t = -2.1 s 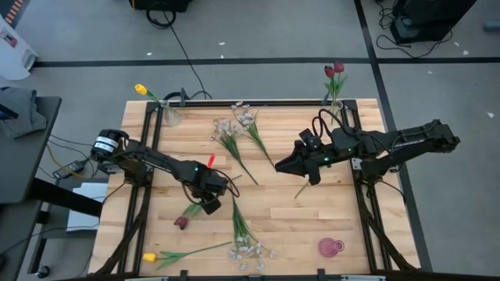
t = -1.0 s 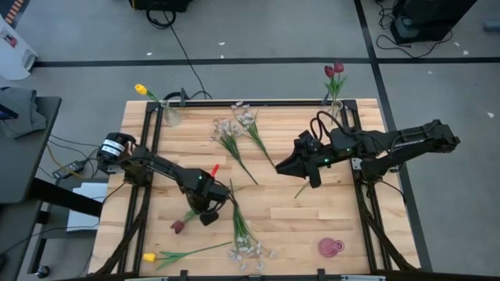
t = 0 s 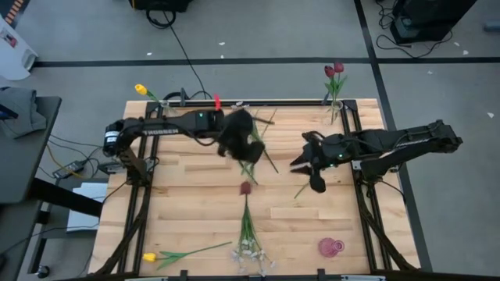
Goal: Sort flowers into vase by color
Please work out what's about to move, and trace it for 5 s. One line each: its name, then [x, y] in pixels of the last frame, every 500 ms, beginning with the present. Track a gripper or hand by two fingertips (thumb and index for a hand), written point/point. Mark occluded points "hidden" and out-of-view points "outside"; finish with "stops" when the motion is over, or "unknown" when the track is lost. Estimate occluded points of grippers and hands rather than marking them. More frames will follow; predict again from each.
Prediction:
dark red tulip: [257, 155] [288, 139] [293, 136] [292, 144] [300, 147] [302, 145] [303, 143] [303, 143] [304, 142] [304, 134] [304, 121]
robot's left gripper: [256, 162]/[257, 162] [289, 127]/[290, 126] [294, 121]/[294, 121] [295, 139]/[295, 138] [303, 139]/[303, 138] [304, 142]/[304, 141] [304, 140]/[304, 139] [304, 141]/[304, 140] [304, 140]/[304, 139] [303, 137]/[302, 129] [287, 154]/[289, 143]
robot's right gripper: [291, 172]/[291, 165] [314, 123]/[316, 116] [308, 117]/[312, 110] [314, 136]/[315, 129] [305, 144]/[307, 136] [304, 147]/[305, 139] [298, 142]/[300, 134] [295, 137]/[296, 131] [296, 134]/[296, 133] [296, 133]/[296, 132] [297, 123]/[297, 122]

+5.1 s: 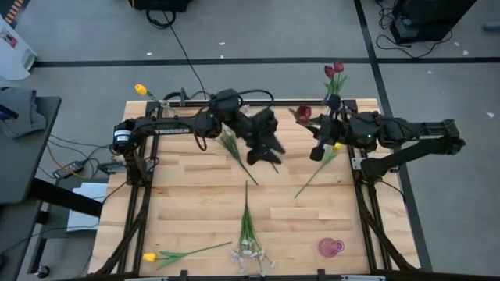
dark red tulip: [304, 119] [337, 95] [371, 72] [384, 71] [381, 77] [360, 87] [357, 79] [361, 75] [357, 80] [356, 83] [354, 86]
robot's left gripper: [280, 163]/[283, 153] [286, 140]/[290, 138] [266, 130]/[273, 136] [229, 111]/[239, 119] [222, 116]/[230, 123] [226, 123]/[233, 131] [228, 136]/[234, 146] stops
robot's right gripper: [298, 120]/[298, 120] [317, 97]/[317, 97] [348, 78]/[348, 78] [372, 80]/[373, 79] [370, 88]/[370, 88] [349, 97]/[350, 97] [349, 86]/[349, 86] [347, 83]/[347, 83] [348, 90]/[348, 90] [345, 91]/[345, 91] [345, 91]/[350, 90]

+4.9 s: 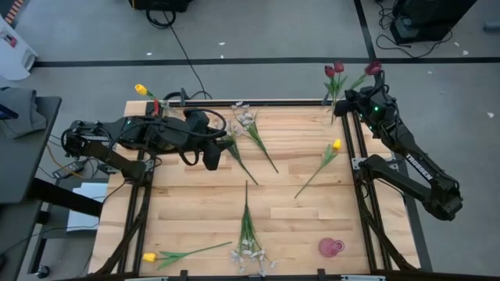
dark red tulip: [356, 84] [347, 93] [347, 93] [347, 93] [347, 93] [347, 93] [347, 93] [346, 90] [341, 85] stops
robot's left gripper: [227, 133]/[234, 142] [227, 133]/[234, 142] [228, 127]/[235, 136] [210, 177]/[208, 191] [212, 211]/[206, 222] [253, 172]/[255, 183] [279, 164]/[283, 168] [289, 171]/[295, 175] [297, 177]/[303, 182] [290, 179]/[296, 186] [296, 194]/[299, 205]
robot's right gripper: [345, 90]/[350, 90] [342, 97]/[348, 95] [347, 106]/[354, 103] [354, 113]/[357, 108] [349, 114]/[350, 109] [334, 119]/[335, 113] [315, 153]/[314, 144] [334, 158]/[335, 150] [331, 157]/[334, 150] [318, 148]/[321, 142] [316, 155]/[319, 149]

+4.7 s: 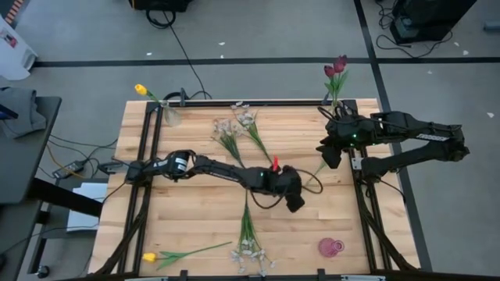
yellow tulip: [320, 168] [320, 168] [320, 168] [322, 168] [322, 173] [306, 173] [289, 174] [279, 174] stops
hand on the left: outside outside outside outside [23, 47]/[19, 51] [77, 36]/[72, 39] [132, 25]/[126, 27] [166, 24]/[159, 26] [175, 17]/[170, 21] [229, 27]/[224, 30] [221, 29]/[218, 33]
robot's left gripper: [292, 183]/[298, 192] [296, 198]/[299, 208] [298, 184]/[304, 192] [295, 188]/[300, 194] [295, 203]/[296, 203] [267, 207]/[267, 207] [263, 208]/[263, 208] [274, 198]/[274, 198] [281, 187]/[281, 187] [284, 197]/[287, 198] [276, 180]/[291, 185]
robot's right gripper: [317, 149]/[321, 143] [313, 158]/[316, 153] [312, 158]/[314, 153] [321, 155]/[322, 150] [338, 145]/[338, 140] [344, 152]/[343, 147] [346, 158]/[345, 152] [355, 167]/[359, 164] [324, 164]/[326, 166] [315, 174]/[315, 176] [323, 170]/[320, 172]

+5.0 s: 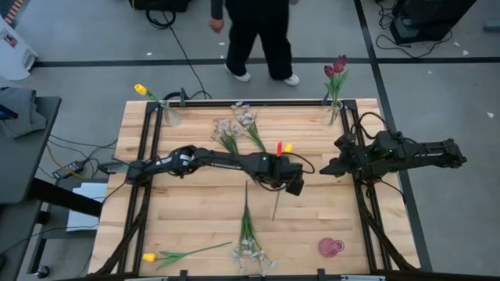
yellow tulip: [281, 176] [281, 176] [282, 176] [281, 176] [280, 180] [279, 180] [280, 179] [291, 175] [292, 162] [284, 185] [282, 183]
hand on the left: [221, 29]/[218, 33] [277, 30]/[273, 33] [262, 41]/[259, 45] [277, 30]/[274, 35] [295, 9]/[293, 12] [291, 3]/[288, 6] outside outside outside outside outside
hand on the right: [291, 2]/[294, 5] [332, 17]/[334, 22] [345, 45]/[347, 50] [348, 55]/[350, 61] [355, 55]/[358, 59] [323, 49]/[327, 54] [279, 22]/[284, 27] [252, 34]/[258, 39] [184, 8]/[188, 12] [163, 9]/[168, 14] [137, 26]/[143, 30]
robot's left gripper: [276, 180]/[291, 185] [279, 172]/[291, 176] [278, 176]/[288, 179] [278, 180]/[281, 181] [275, 184]/[277, 185] [273, 185]/[278, 187] [273, 187]/[274, 187] [289, 178]/[289, 178] [291, 162]/[291, 162] [288, 166]/[291, 168] [270, 178]/[279, 185]
robot's right gripper: [323, 170]/[320, 172] [334, 164]/[329, 167] [340, 160]/[333, 163] [340, 158]/[333, 160] [340, 158]/[333, 160] [341, 158]/[334, 159] [341, 158]/[334, 160] [344, 161]/[336, 163] [341, 180]/[336, 181] [337, 187]/[334, 186] [336, 184]/[333, 184]

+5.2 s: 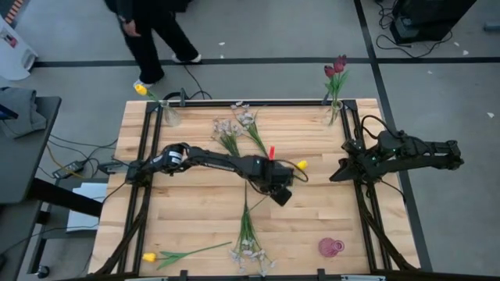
yellow tulip: [280, 183] [280, 183] [280, 182] [289, 173] [298, 164] [311, 148] [322, 130] [328, 131] [333, 132] stops
hand on the right: [126, 33]/[133, 37] [106, 38]/[113, 43] [91, 30]/[98, 34] outside outside [16, 6]/[21, 10] [28, 5]/[34, 9] [38, 8]/[44, 13] [48, 13]/[55, 18] [58, 23]/[65, 28] [69, 33]/[76, 38]
robot's left gripper: [269, 185]/[277, 192] [270, 183]/[278, 190] [273, 182]/[277, 186] [279, 186]/[279, 187] [296, 167]/[296, 167] [306, 157]/[306, 157] [319, 141]/[319, 141] [329, 149]/[329, 149] [332, 142]/[332, 142] stops
robot's right gripper: [334, 181]/[330, 181] [332, 176]/[329, 177] [330, 166]/[327, 168] [330, 161]/[326, 164] [335, 167]/[330, 168] [346, 169]/[341, 165] [355, 121]/[355, 118] [343, 134]/[340, 130] [340, 140]/[336, 136] [332, 141]/[329, 137] [331, 140]/[328, 138]

